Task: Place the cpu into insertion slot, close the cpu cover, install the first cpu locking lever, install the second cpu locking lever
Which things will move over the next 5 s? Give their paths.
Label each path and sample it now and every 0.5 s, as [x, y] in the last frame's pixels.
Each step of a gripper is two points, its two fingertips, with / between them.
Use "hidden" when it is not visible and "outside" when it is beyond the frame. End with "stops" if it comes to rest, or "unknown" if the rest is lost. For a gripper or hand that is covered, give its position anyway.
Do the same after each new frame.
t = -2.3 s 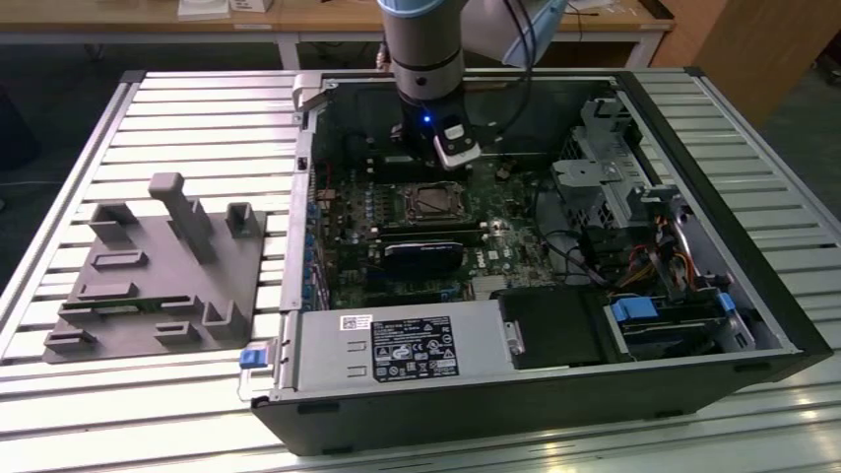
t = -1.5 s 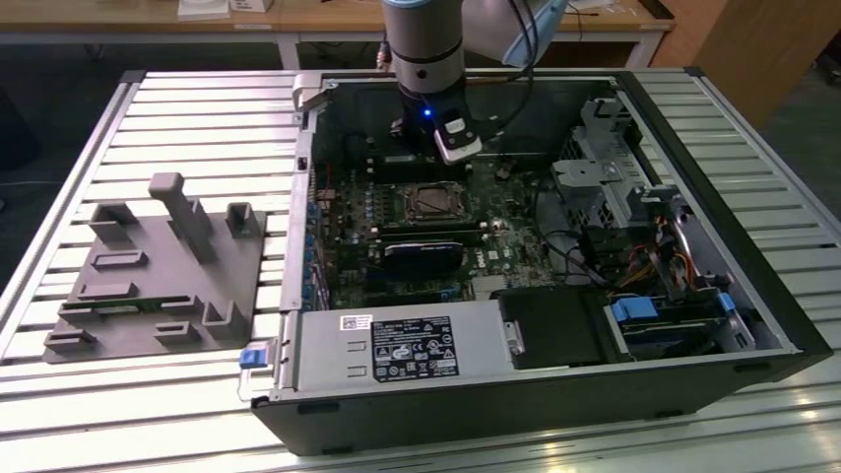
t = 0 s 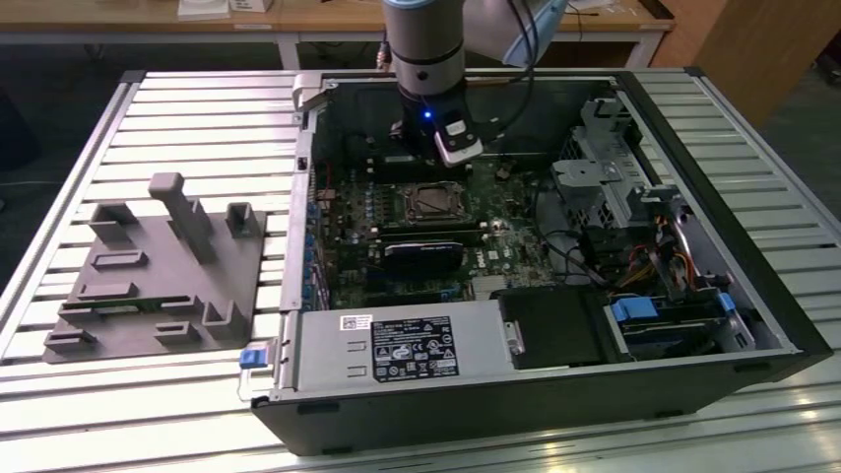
gripper: [442, 180]/[441, 180] [442, 183]/[441, 183] [441, 187]/[441, 186] [441, 190]/[440, 190] [440, 193]/[440, 193] [440, 197]/[439, 197] [438, 201]/[438, 201] [438, 202]/[438, 202] [438, 200]/[438, 200] [439, 196]/[439, 196] [440, 191]/[439, 191]

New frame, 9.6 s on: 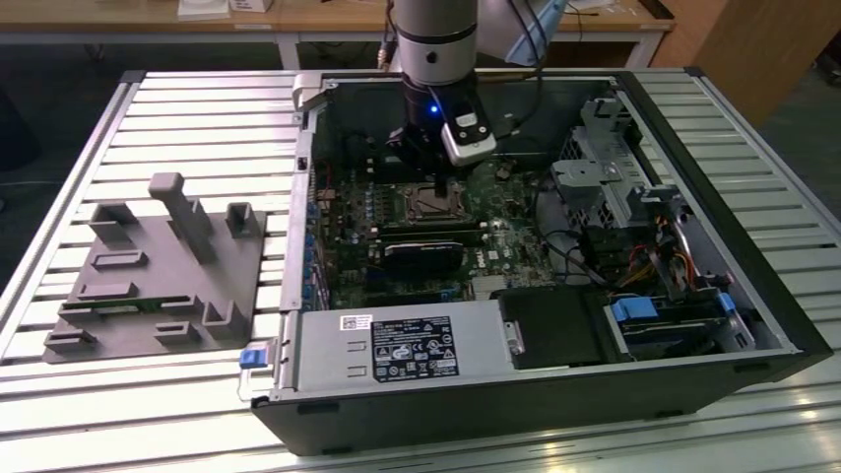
gripper: [442, 202]/[442, 201] [443, 204]/[443, 204] [444, 208]/[443, 208] [444, 211]/[443, 211] [440, 214]/[440, 214] [436, 215]/[436, 215] [433, 217]/[432, 217] stops

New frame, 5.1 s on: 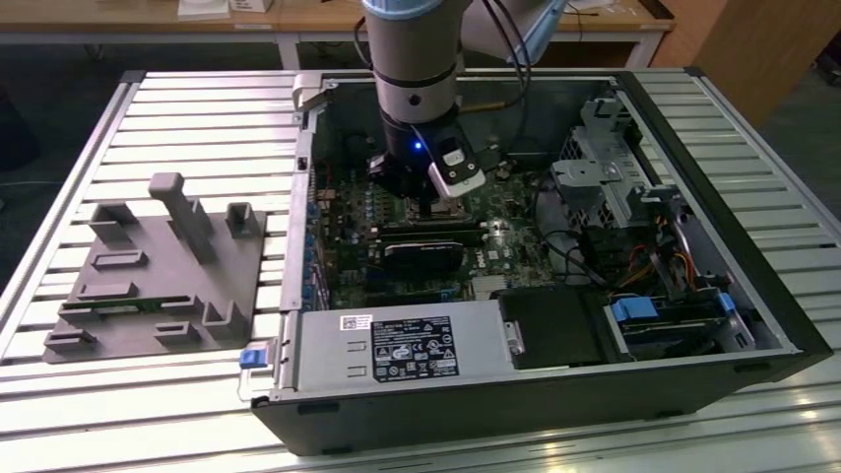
gripper: [427, 221]/[426, 221] [425, 221]/[424, 221] [422, 222]/[422, 222] [420, 222]/[420, 223] [419, 224]/[418, 224] [418, 226]/[418, 226] [418, 227]/[417, 227] stops

